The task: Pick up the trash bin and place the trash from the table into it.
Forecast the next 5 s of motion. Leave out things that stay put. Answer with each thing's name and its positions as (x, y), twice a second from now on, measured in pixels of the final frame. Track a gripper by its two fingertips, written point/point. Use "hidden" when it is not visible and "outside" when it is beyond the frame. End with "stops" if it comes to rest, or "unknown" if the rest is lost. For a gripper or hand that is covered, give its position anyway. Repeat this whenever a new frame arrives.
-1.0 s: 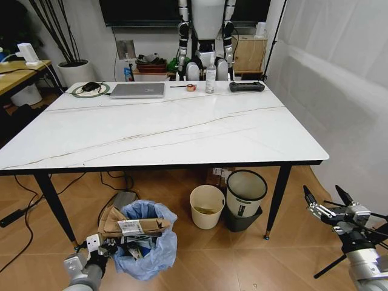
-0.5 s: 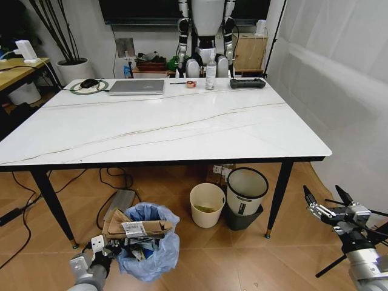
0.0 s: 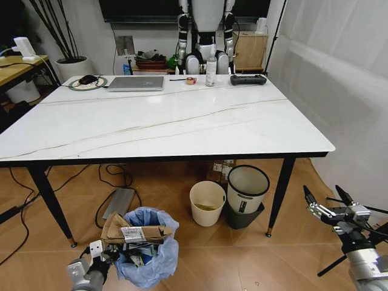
robot's left gripper: (116, 239)/(117, 239) (117, 247)/(117, 247) (116, 249)/(116, 249) (116, 247)/(116, 247) (117, 248)/(117, 248) (117, 248)/(117, 248) (116, 248)/(116, 248) (115, 247)/(115, 247) (118, 246)/(118, 246) (117, 246)/(117, 246) (114, 245)/(118, 243)

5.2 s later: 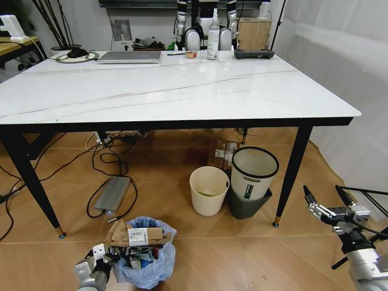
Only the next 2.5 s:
robot's left gripper: (114, 245)/(118, 244) (115, 248)/(120, 246) (111, 258)/(120, 255) (107, 257)/(128, 254) (90, 226)/(119, 226) (85, 214)/(115, 214)

